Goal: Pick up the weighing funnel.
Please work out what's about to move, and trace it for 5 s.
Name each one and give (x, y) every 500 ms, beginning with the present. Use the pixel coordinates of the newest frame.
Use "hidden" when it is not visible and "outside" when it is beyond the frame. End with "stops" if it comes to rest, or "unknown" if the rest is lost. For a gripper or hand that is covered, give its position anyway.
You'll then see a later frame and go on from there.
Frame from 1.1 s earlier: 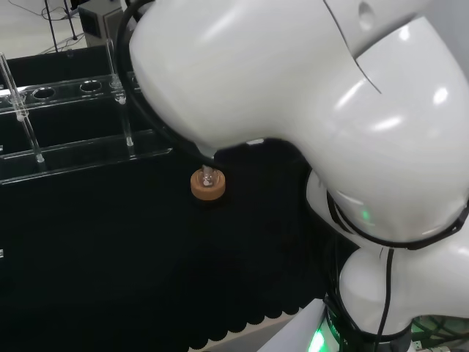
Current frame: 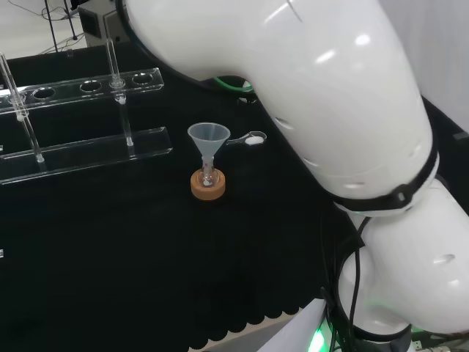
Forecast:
robot's hand: (250, 79) (260, 99) (260, 115) (262, 123) (260, 126) (258, 129) (255, 134) (253, 136) (250, 136) (252, 138) (254, 138)

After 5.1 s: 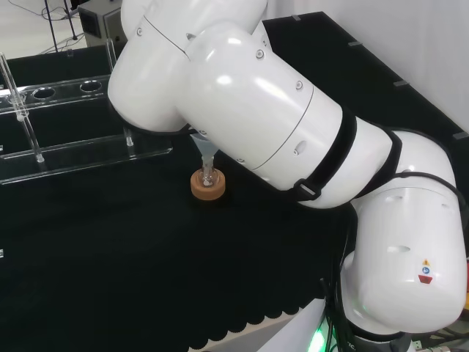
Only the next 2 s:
robot's hand: (256, 139) (260, 136) (268, 117) (271, 103) (270, 97)

